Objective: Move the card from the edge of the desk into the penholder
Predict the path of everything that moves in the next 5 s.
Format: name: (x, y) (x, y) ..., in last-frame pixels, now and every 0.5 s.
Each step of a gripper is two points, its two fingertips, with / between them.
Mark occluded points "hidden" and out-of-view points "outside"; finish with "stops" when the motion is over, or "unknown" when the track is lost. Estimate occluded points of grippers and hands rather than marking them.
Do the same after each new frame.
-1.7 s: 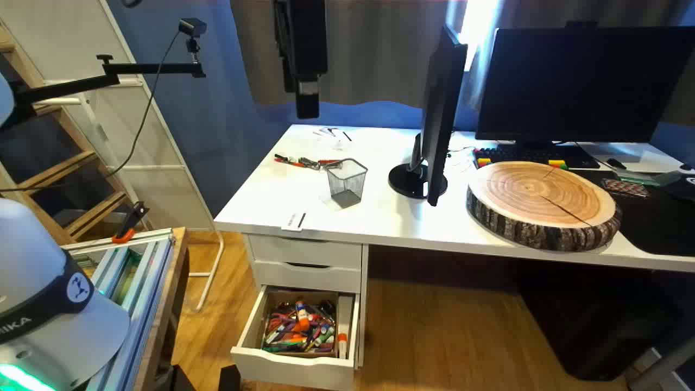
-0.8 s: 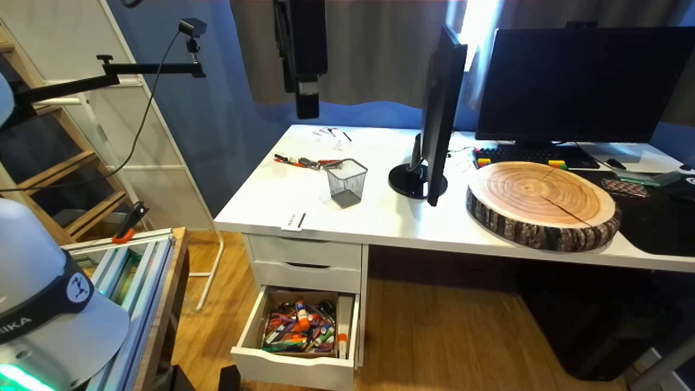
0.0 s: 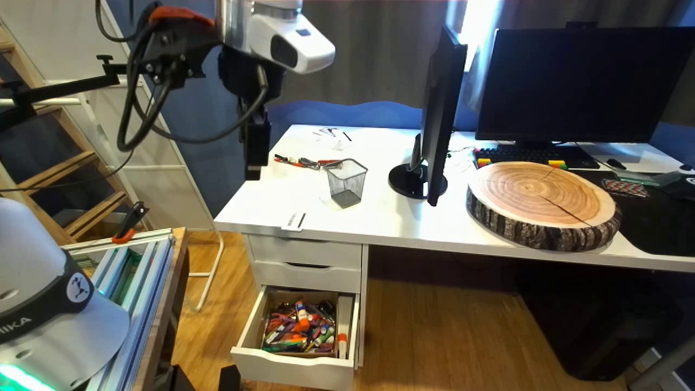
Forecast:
gripper: (250, 178)/(246, 144) (250, 177)/(247, 142) (254, 199)/(252, 164) (260, 193)/(257, 157) (261, 202)/(260, 166) (271, 222)/(270, 188) (289, 238)/(290, 206) (297, 242)/(298, 224) (301, 230)/(302, 226) (306, 228)/(306, 228) (319, 223)/(319, 222)

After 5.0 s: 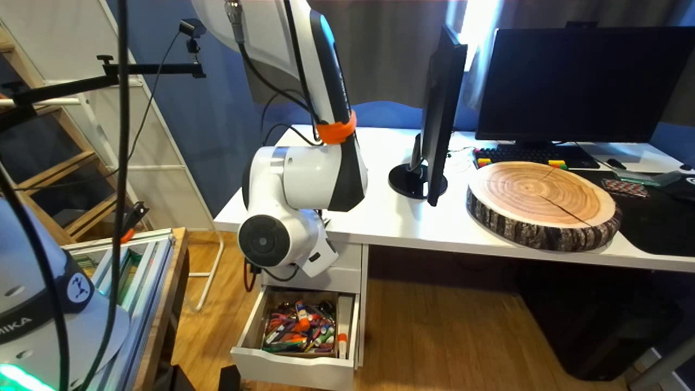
small white card: hidden hidden hidden hidden (325, 135) (330, 140) (341, 147) (348, 158) (348, 165) (348, 180) (346, 197)
gripper: (319, 223)/(319, 222) (333, 205)/(333, 204) (341, 165)/(341, 164) (341, 138)/(341, 138) (334, 134)/(334, 134) (335, 135)/(335, 135) (346, 141)/(345, 141) (352, 148)/(351, 148) (351, 159)/(350, 159) (357, 161)/(343, 158) (372, 149)/(342, 144)

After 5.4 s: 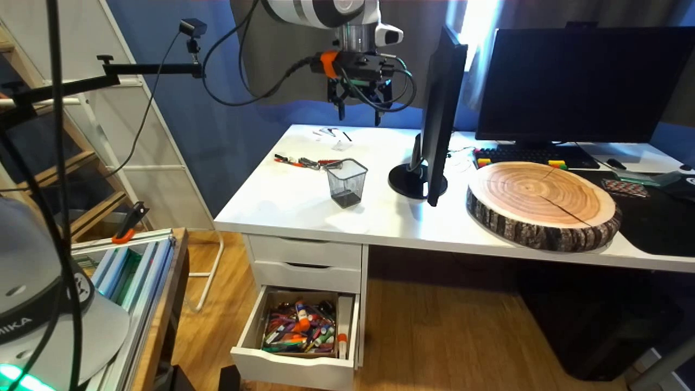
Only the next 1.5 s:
gripper: (376, 126)/(344, 120) (360, 85)/(327, 77) (347, 66)/(316, 57) (346, 67)/(314, 57)

